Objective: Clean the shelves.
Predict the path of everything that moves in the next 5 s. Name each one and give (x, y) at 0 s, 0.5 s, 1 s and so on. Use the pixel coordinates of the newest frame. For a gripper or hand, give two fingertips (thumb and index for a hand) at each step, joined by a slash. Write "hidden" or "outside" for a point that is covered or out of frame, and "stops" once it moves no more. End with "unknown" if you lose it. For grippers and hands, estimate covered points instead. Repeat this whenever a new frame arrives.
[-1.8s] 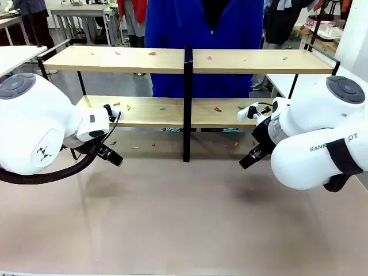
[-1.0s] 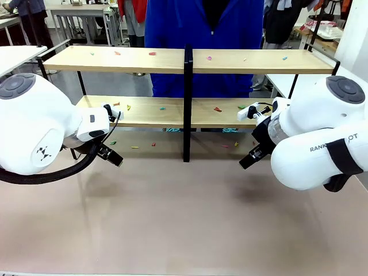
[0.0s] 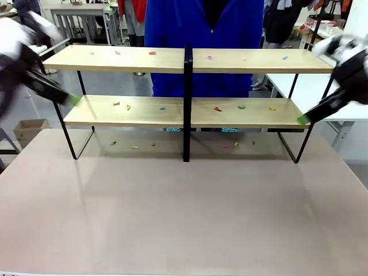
turquoise microfiber duster: (230, 129) (230, 129) (226, 107) (201, 41) (225, 12) (231, 3) (239, 5) (248, 9) (258, 14) stops
hand on the right: outside outside (224, 96)/(231, 102) (221, 41)/(217, 49) (226, 5)/(219, 10) (234, 1)/(228, 2) (238, 3)/(232, 5) (242, 5)/(233, 10) (245, 8)/(235, 15) stops
robot's left gripper: (82, 108)/(63, 92) outside outside outside stops
robot's right gripper: (317, 109)/(296, 123) outside/(348, 93) outside/(352, 84) outside/(356, 64) (366, 54)/(347, 61) (366, 53)/(346, 60) (365, 54)/(346, 60) (365, 54)/(346, 60) (328, 46)/(310, 32) (310, 34)/(292, 15) (280, 32)/(267, 2)

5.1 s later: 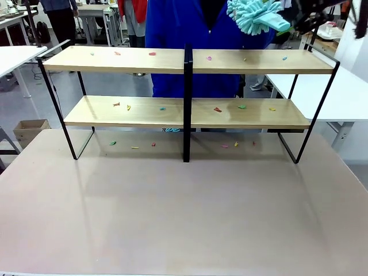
turquoise microfiber duster: (256, 14) (256, 14) (258, 13) (258, 13) (256, 13) (293, 23) (322, 55) (336, 83) (336, 83) hidden hidden
turquoise microfiber duster: (174, 129) (174, 129) (174, 129) (174, 129) (178, 129) (179, 129) hidden hidden (180, 129) (193, 128) (199, 113)
hand on the right: (245, 7)/(234, 14) (245, 7)/(234, 14) (244, 6)/(233, 13) (239, 5)/(230, 11) (244, 45)/(237, 51) outside outside outside outside outside outside
robot's right gripper: (274, 34)/(261, 4) (266, 26)/(260, 13) (265, 23)/(263, 18) (269, 23)/(267, 19) (269, 24)/(267, 20) (315, 23)/(313, 19) outside outside outside outside outside

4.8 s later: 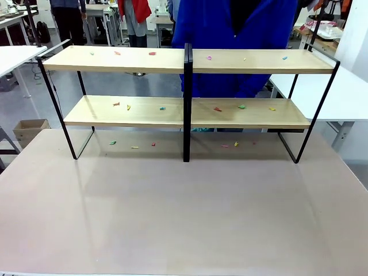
turquoise microfiber duster: hidden hidden hidden (361, 56) (348, 149) (345, 168) (343, 166) (308, 182) (266, 204) (225, 208) (197, 191)
turquoise microfiber duster: (201, 128) (197, 90) (192, 53) (190, 25) (202, 33) (228, 36) (257, 38) (279, 38) (299, 37) (287, 38) (253, 69)
pink paper scrap: (209, 58) (209, 58) (209, 58) (209, 58) hidden hidden hidden hidden hidden hidden (307, 145)
blue paper scrap: (285, 58) (285, 58) (285, 58) (285, 58) (285, 58) (285, 58) hidden hidden hidden hidden (317, 147)
hand on the left: outside outside outside (188, 13)/(182, 21) (201, 13)/(194, 25) (219, 16)/(214, 28) (243, 21)/(238, 32) (260, 23)/(257, 33) (276, 24)/(274, 34) (264, 26)/(261, 35) (236, 52)/(231, 59)
robot's right gripper: outside outside outside outside outside outside outside outside (300, 215)/(296, 216) (257, 224)/(253, 225) (217, 205)/(213, 205)

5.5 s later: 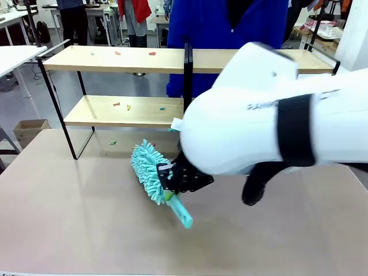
turquoise microfiber duster: (159, 182) (162, 169) (165, 161) (157, 156) (141, 157) (124, 159) (120, 170) (120, 183) (122, 183) (140, 173) (194, 160)
turquoise microfiber duster: (175, 126) (173, 128) hidden hidden (202, 76) (188, 25) (165, 18) (141, 25) (117, 29) (94, 28) (82, 28)
red paper scrap: (152, 53) (152, 53) (152, 53) (152, 53) (152, 53) (152, 53) (135, 53) (113, 53) (99, 53) hidden hidden
green paper scrap: (113, 143) (113, 143) (113, 143) (113, 143) (113, 143) hidden hidden hidden (70, 203) (71, 205) (71, 205)
yellow paper scrap: (135, 147) (135, 147) (135, 147) (135, 147) hidden (107, 153) hidden hidden hidden (83, 205) (83, 205)
red paper scrap: (154, 144) hidden hidden hidden hidden hidden hidden hidden (95, 167) hidden hidden
hand on the left: outside outside outside outside (184, 53)/(178, 59) (176, 13)/(171, 23) (164, 7)/(158, 13) (151, 10)/(143, 11) (135, 13)/(127, 10) (116, 13)/(109, 10) (106, 14)/(99, 11)
robot's right gripper: (170, 197)/(165, 196) (166, 181)/(162, 180) (171, 174)/(167, 173) (159, 170)/(155, 169) (141, 173)/(137, 172) (128, 175)/(124, 174) (126, 181)/(122, 181) (135, 186)/(132, 187) (150, 189)/(146, 189) (169, 175)/(166, 174) (217, 173)/(215, 172)

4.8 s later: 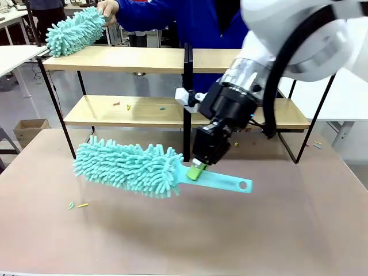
turquoise microfiber duster: (161, 174) (244, 140) (351, 60) (365, 17) (364, 20) (362, 24) (362, 24) (342, 96) (319, 131) (290, 147) (254, 126)
turquoise microfiber duster: (82, 28) (82, 28) (83, 6) (154, 72) hidden hidden (171, 126) (174, 123) (161, 79) (163, 60) (171, 83)
hand on the left: (106, 14)/(99, 12) (106, 14)/(98, 11) (110, 7)/(105, 10) (130, 52)/(123, 56) outside outside outside (172, 105)/(167, 108) (156, 53)/(149, 56) (160, 36)/(154, 39) (173, 56)/(167, 60)
robot's right gripper: (194, 178)/(191, 178) (279, 158)/(278, 156) outside outside outside outside outside outside outside (320, 161)/(318, 160) (276, 141)/(274, 139)

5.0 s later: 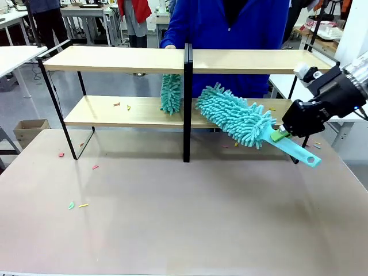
turquoise microfiber duster: (254, 126) (337, 141) (354, 142) (355, 141) (296, 137) (263, 128) (263, 119) (297, 115) (307, 116) (296, 124) (322, 132)
turquoise microfiber duster: (171, 83) (165, 85) (147, 85) (125, 85) (111, 85) (100, 85) (98, 83) (111, 74) (148, 79) hidden hidden
orange paper scrap: (116, 104) (116, 104) hidden hidden hidden (83, 141) stops
yellow paper scrap: (128, 107) (128, 107) hidden hidden hidden (95, 141) stops
teal paper scrap: (163, 108) hidden hidden hidden hidden hidden (85, 137) stops
hand on the left: (173, 56)/(167, 60) outside outside (141, 67)/(138, 74) (130, 64)/(124, 70) (124, 67)/(119, 73) (126, 66)/(121, 71) (132, 60)/(126, 66) (142, 67)/(136, 74) outside outside
robot's right gripper: (276, 141)/(274, 139) outside outside outside (330, 155)/(328, 153) (276, 140)/(274, 139) (275, 131)/(272, 129) (311, 130)/(307, 128) (320, 129)/(315, 128) (303, 134)/(299, 133) outside

